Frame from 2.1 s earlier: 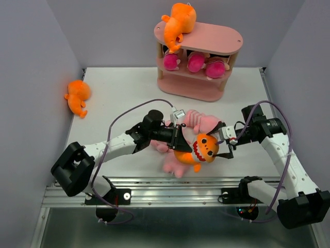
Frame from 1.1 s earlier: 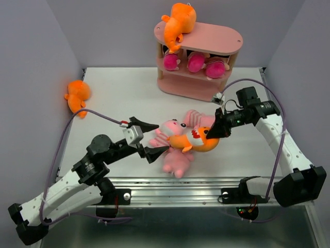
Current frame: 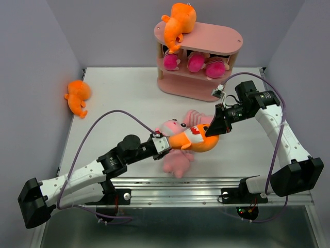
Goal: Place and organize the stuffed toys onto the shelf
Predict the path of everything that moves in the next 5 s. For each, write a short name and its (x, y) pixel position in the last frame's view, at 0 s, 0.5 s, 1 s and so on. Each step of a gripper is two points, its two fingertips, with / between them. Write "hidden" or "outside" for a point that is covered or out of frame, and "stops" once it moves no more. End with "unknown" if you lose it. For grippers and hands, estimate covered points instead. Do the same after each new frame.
orange shark plush: (194, 138) (190, 141) (193, 143) (196, 145) (194, 140) (189, 132) (189, 132) (190, 131) (184, 121) (181, 89) (198, 52)
robot's left gripper: (171, 138)/(175, 147) (172, 145)/(172, 145) (177, 159)/(177, 159) (182, 158)/(183, 159) (177, 149)/(179, 153) (165, 142)/(169, 148) (168, 139)/(173, 143) (171, 137)/(173, 139) (168, 135)/(168, 135) (162, 102)/(162, 102) (187, 63)/(188, 63)
robot's right gripper: (204, 135)/(204, 134) (205, 135)/(206, 125) (212, 136)/(211, 113) (210, 145)/(207, 130) (206, 133)/(206, 133) (204, 127)/(204, 127) (203, 127)/(203, 127) (203, 127)/(203, 127) (203, 134)/(205, 118) (205, 139)/(213, 125) (205, 145)/(213, 130)

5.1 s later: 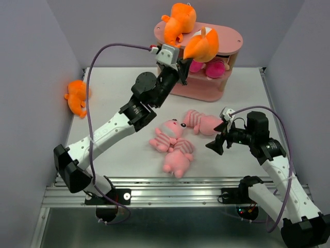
orange shark plush: (202, 45) (207, 18) (206, 21) (206, 23) (206, 23) (209, 24) (210, 25) (208, 25) (206, 25) (204, 26) (202, 28)
robot's left gripper: (189, 56)/(190, 56) (195, 30)/(196, 30) (199, 33)/(200, 33) (198, 33)/(198, 33) (198, 34)/(199, 33) (200, 38)/(204, 37) (202, 40)/(203, 40) (200, 41)/(201, 41) (199, 42)/(200, 41) (192, 46)/(206, 43) (189, 47)/(205, 43)

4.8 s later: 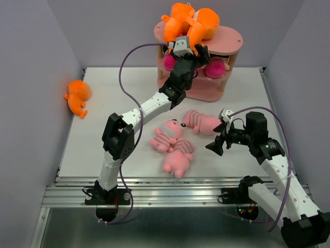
robot's left gripper: (190, 49)/(206, 46) (186, 44)/(204, 41) (185, 46)/(202, 43) (179, 39)/(194, 37) (178, 39)/(191, 37) (180, 50)/(192, 48) (183, 46)/(191, 45) (188, 45)/(190, 45) (189, 43)/(190, 43) (191, 42)/(191, 42) (190, 38)/(190, 38)

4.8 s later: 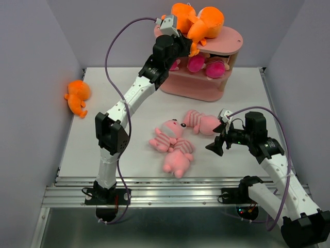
robot's left gripper: (191, 40)/(191, 40) (188, 39)/(188, 39) (188, 39)/(188, 39) (181, 41)/(191, 40) (177, 37)/(192, 36) (102, 70)/(117, 65) (76, 114)/(85, 104) (73, 109)/(80, 103) (75, 107)/(83, 101) (81, 113)/(81, 112) (91, 108)/(91, 108)

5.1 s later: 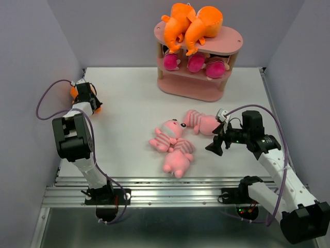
orange shark plush: (85, 97) (132, 109) (145, 117) (145, 117) (147, 117) (150, 118) (151, 117) (160, 111) (175, 120) (190, 130) (195, 132)
robot's left gripper: (97, 106)/(97, 106) (138, 122)/(138, 122) (121, 112)/(135, 110) (121, 114)/(135, 114) (127, 123)/(137, 122) (136, 124)/(140, 123) (140, 120)/(140, 120) (146, 116)/(146, 116) (173, 130)/(173, 130) (179, 130)/(179, 130) (169, 127)/(178, 137)
robot's right gripper: (205, 147)/(212, 132) (206, 147)/(212, 131) (206, 148)/(212, 132) (206, 148)/(212, 132) (205, 148)/(212, 132) (206, 147)/(212, 132) (206, 149)/(212, 133) (205, 134)/(209, 118) (202, 122)/(210, 110) (203, 129)/(204, 127) (206, 128)/(207, 127)

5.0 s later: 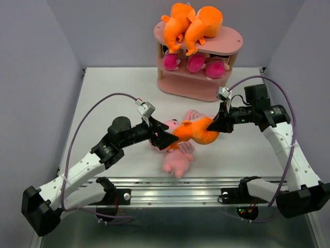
orange shark plush: (195, 132) (198, 128) (196, 127) (197, 120) (210, 87) (222, 54) (229, 38) (229, 32) (230, 26) stops
robot's left gripper: (169, 127)/(178, 137) (167, 135)/(176, 148) (173, 134)/(179, 142) (175, 133)/(175, 133) (168, 112)/(168, 112) (195, 71)/(195, 71) (219, 50)/(219, 50) (223, 44)/(223, 44) (221, 45)/(221, 45) stops
robot's right gripper: (206, 128)/(207, 127) (209, 122)/(209, 121) (208, 123)/(208, 122) (206, 129)/(209, 114) (214, 117)/(230, 107) (207, 144)/(216, 130) stops

